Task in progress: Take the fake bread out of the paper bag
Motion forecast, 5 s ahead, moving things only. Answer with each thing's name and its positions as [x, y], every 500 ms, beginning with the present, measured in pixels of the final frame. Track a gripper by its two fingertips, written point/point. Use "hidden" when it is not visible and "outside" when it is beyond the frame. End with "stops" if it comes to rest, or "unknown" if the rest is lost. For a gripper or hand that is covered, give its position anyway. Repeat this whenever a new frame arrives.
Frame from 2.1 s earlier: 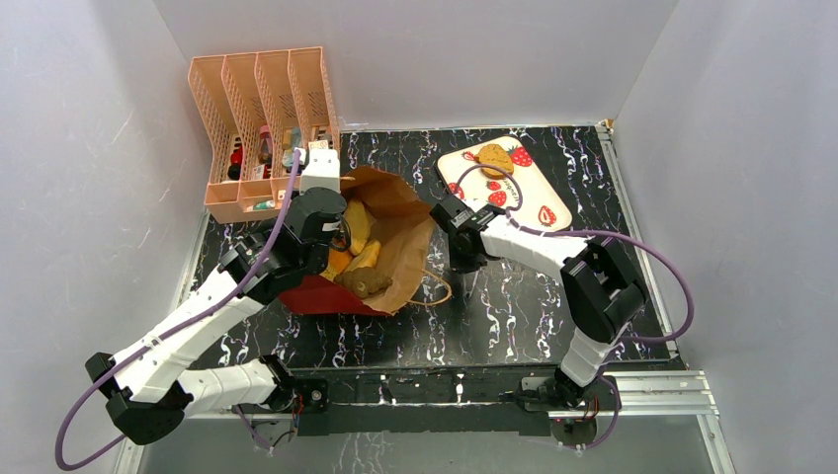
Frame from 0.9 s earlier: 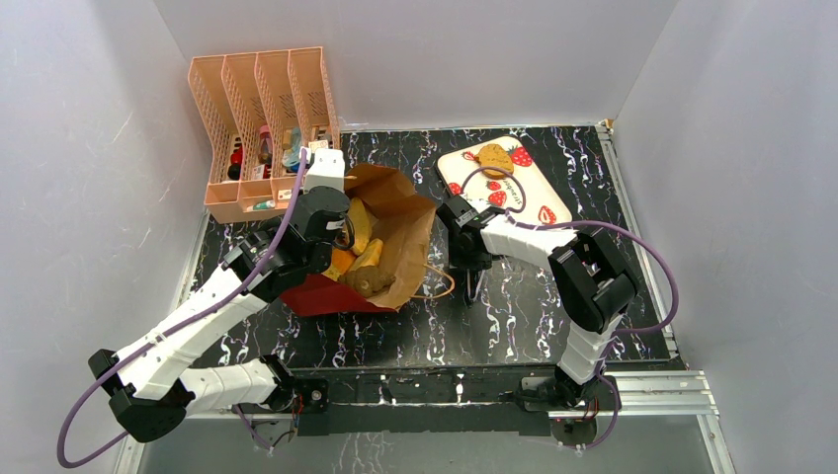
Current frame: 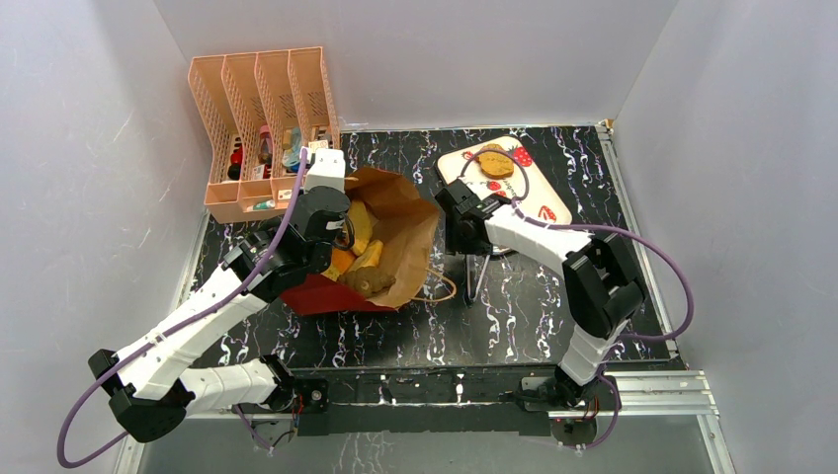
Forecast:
metal tongs: [477, 257] [477, 257] [477, 257] [477, 257] [477, 257] [477, 257] [477, 257] [477, 255] [477, 250] [479, 244] [480, 237]
robot's left gripper: [325, 205]/[325, 205] [324, 210]/[324, 210] [321, 210]/[321, 210] [323, 211]/[323, 211] [329, 210]/[329, 210] [331, 212]/[331, 212] [332, 212]/[332, 212] [331, 216]/[331, 216] stops
robot's right gripper: [457, 252]/[474, 252] [462, 219]/[497, 226] [475, 211]/[509, 227] [472, 226]/[507, 237] [465, 253]/[500, 260] [465, 263]/[499, 267] [467, 267]/[491, 269] [469, 264]/[482, 265] [468, 261]/[481, 262] stops

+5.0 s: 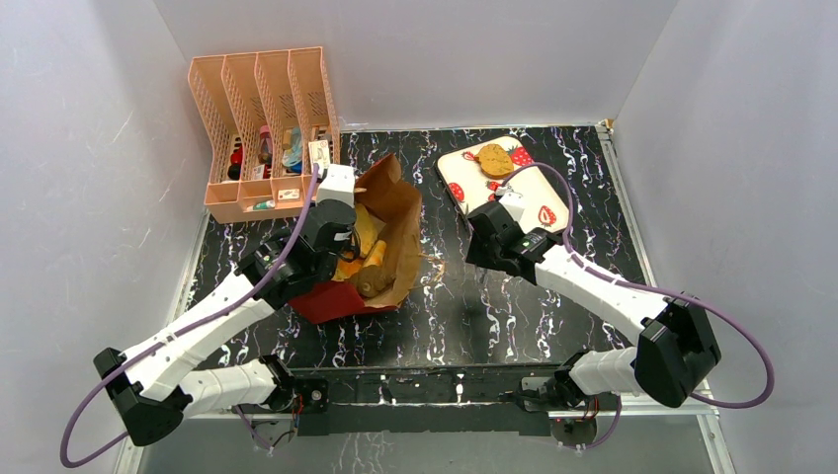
red paper bag: [360, 246] [360, 247] [358, 250] [375, 246] [383, 240] [385, 237] [385, 237] [387, 238] stops
metal tongs: [481, 237] [481, 228] [482, 212] [491, 185] [482, 215] [469, 250] [453, 273] [447, 281] [444, 285] stops
dark brown bread: [371, 280] [370, 280] [369, 276] [381, 274] [393, 268] [397, 266] [397, 266] [394, 267] [391, 268] stops
robot's left gripper: [339, 220]/[339, 220] [346, 220]/[346, 220] [362, 222]/[362, 222] [378, 220]/[378, 220] [389, 212]/[389, 212] [389, 211]/[389, 211] [390, 212]/[390, 212] [392, 216]/[392, 216] [389, 218]/[389, 218] stops
robot's right gripper: [472, 255]/[483, 257] [471, 243]/[482, 245] [480, 222]/[491, 224] [487, 203]/[499, 205] [487, 238]/[498, 239] [475, 275]/[485, 276] [459, 293]/[469, 294] [453, 296]/[463, 297] stops

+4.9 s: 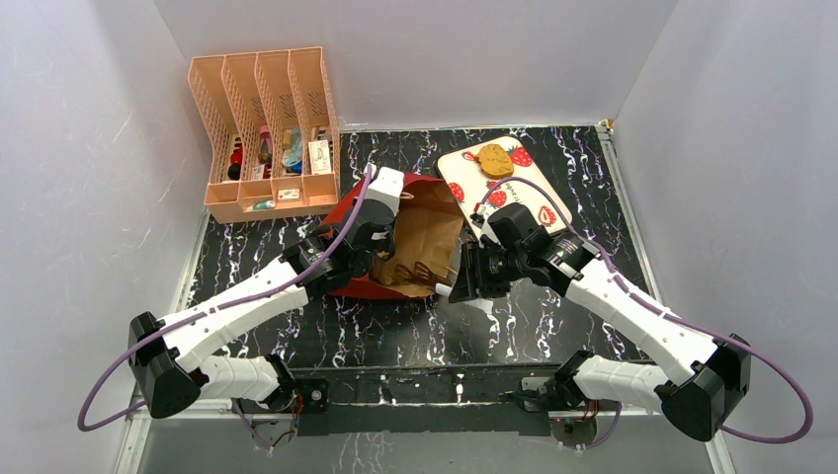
red paper bag: [393, 237] [390, 238] [389, 239] [387, 240] [378, 240] stops
metal tongs: [443, 287] [443, 287] [440, 289] [437, 292] [431, 297] [424, 300] [418, 295] [418, 294] [419, 293] [414, 293] [424, 281]
robot's left gripper: [384, 220]/[384, 220] [384, 223]/[384, 223] [382, 225]/[382, 225] [385, 228]/[385, 228] [387, 232]/[387, 232] [391, 235]/[391, 235] [392, 238]/[392, 238] [390, 236]/[390, 236] [391, 235]/[391, 235] [391, 234]/[391, 234] [384, 230]/[384, 230]
robot's right gripper: [452, 299]/[461, 299] [452, 297]/[461, 297] [450, 298]/[459, 297] [444, 306]/[453, 305] [434, 312]/[442, 312] [425, 310]/[433, 311] [421, 304]/[428, 305] [425, 303]/[432, 304] [417, 301]/[428, 302] [419, 302]/[423, 303] [431, 289]/[437, 290]

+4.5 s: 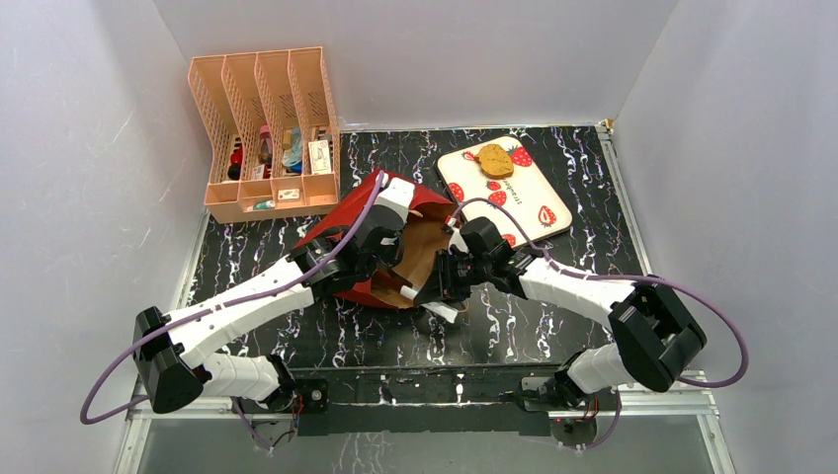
red paper bag: [378, 240] [380, 243] [382, 245] [376, 247] [360, 249] [360, 258] [368, 261] stops
metal tongs: [414, 293] [424, 281] [435, 268] [449, 256] [474, 244] [475, 223] [471, 193] [472, 184] [474, 185] [481, 194] [487, 199]
dark brown bread: [384, 278] [392, 261] [401, 244] [414, 228] [444, 212] [458, 192] [457, 171] [465, 165] [468, 165] [473, 168] [474, 170]
long golden bread roll: hidden hidden hidden hidden hidden [360, 270] [368, 276] [373, 276] stops
robot's left gripper: [391, 235]/[391, 235] [386, 230]/[386, 230] [381, 230]/[381, 230] [362, 232]/[362, 232] [351, 234]/[351, 234] [347, 237]/[347, 237] [352, 243]/[352, 243] stops
robot's right gripper: [419, 302]/[421, 302] [427, 293]/[433, 294] [439, 288]/[447, 289] [459, 264]/[467, 264] [490, 259]/[499, 261] [470, 230]/[479, 232] [472, 199]/[480, 202] [474, 195]/[481, 199] [475, 195]/[484, 200] [479, 201]/[489, 207] [486, 208]/[496, 214]

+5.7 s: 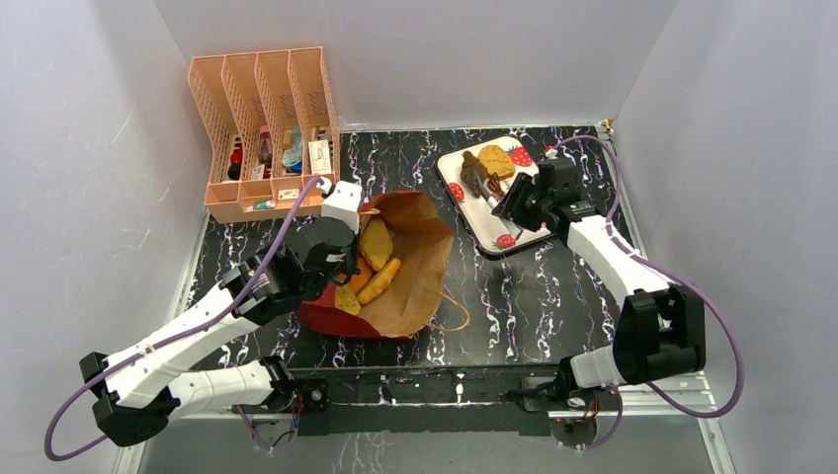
red paper bag: [376, 266] [375, 267] [377, 266] [387, 262] [396, 253] stops
metal tongs: [494, 200] [506, 197] [511, 204] [512, 224] [508, 260] [495, 277] [471, 269] [443, 284] [436, 284] [430, 284] [425, 282]
long golden bread roll: [380, 282] [381, 283] [381, 277] [388, 270] [396, 261] [399, 259] [401, 258] [401, 258] [400, 262] stops
yellow oval bread slice: [376, 244] [377, 245] [383, 244] [389, 242] [394, 238] [395, 237] hidden hidden hidden [401, 234] [399, 234]
small yellow bread piece: [346, 300] [347, 301] [353, 298] hidden hidden hidden hidden hidden hidden [369, 281] [367, 281]
robot's left gripper: [357, 241]/[357, 241] [359, 242]/[359, 242] [377, 243]/[377, 243] [387, 238]/[387, 238] [397, 231]/[397, 231] [397, 230]/[397, 230] [403, 227]/[403, 227] [394, 227]/[394, 227] [393, 231]/[393, 231] stops
robot's right gripper: [496, 211]/[506, 216] [508, 211]/[517, 216] [514, 217]/[523, 221] [520, 246]/[529, 249] [514, 283]/[521, 286] [502, 286]/[509, 290] [453, 293]/[461, 295] [449, 299]/[457, 303] [439, 295]/[447, 301] [436, 294]/[443, 303] [429, 293]/[432, 295]

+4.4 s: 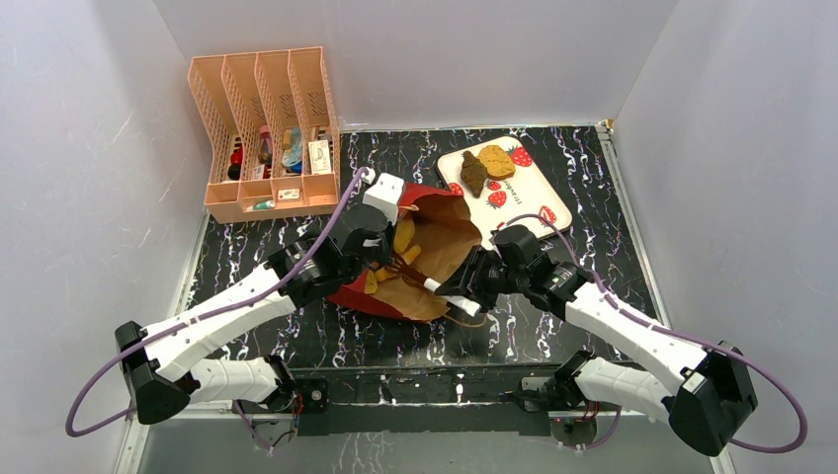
red paper bag: [403, 254] [403, 253] [402, 252] [398, 245] [393, 241] [381, 242] [369, 243] [362, 246] [360, 252] stops
metal tongs: [431, 284] [426, 282] [423, 280] [436, 279] [446, 265] [463, 244] [483, 231] [495, 215] [507, 206] [510, 201] [512, 199]
long golden bread roll: [398, 264] [395, 264] [393, 263] [403, 256] [413, 236] [431, 206] [460, 190] [489, 182] [502, 184] stops
yellow oval bread slice: [402, 234] [399, 234] [397, 234] [395, 230] [394, 228] hidden hidden hidden [359, 241] stops
robot's left gripper: [392, 232]/[392, 232] [391, 234]/[391, 234] [386, 233]/[386, 233] [377, 230]/[377, 230] [374, 231]/[374, 231] [366, 233]/[366, 233] [353, 235]/[353, 235] [349, 237]/[349, 237] stops
robot's right gripper: [437, 294]/[445, 301] [431, 294]/[439, 303] [432, 292]/[436, 296] [445, 294]/[450, 297] [453, 273]/[457, 276] [471, 253]/[476, 256] [494, 243]/[500, 246] [512, 212]/[518, 216] [507, 209]/[511, 214] stops

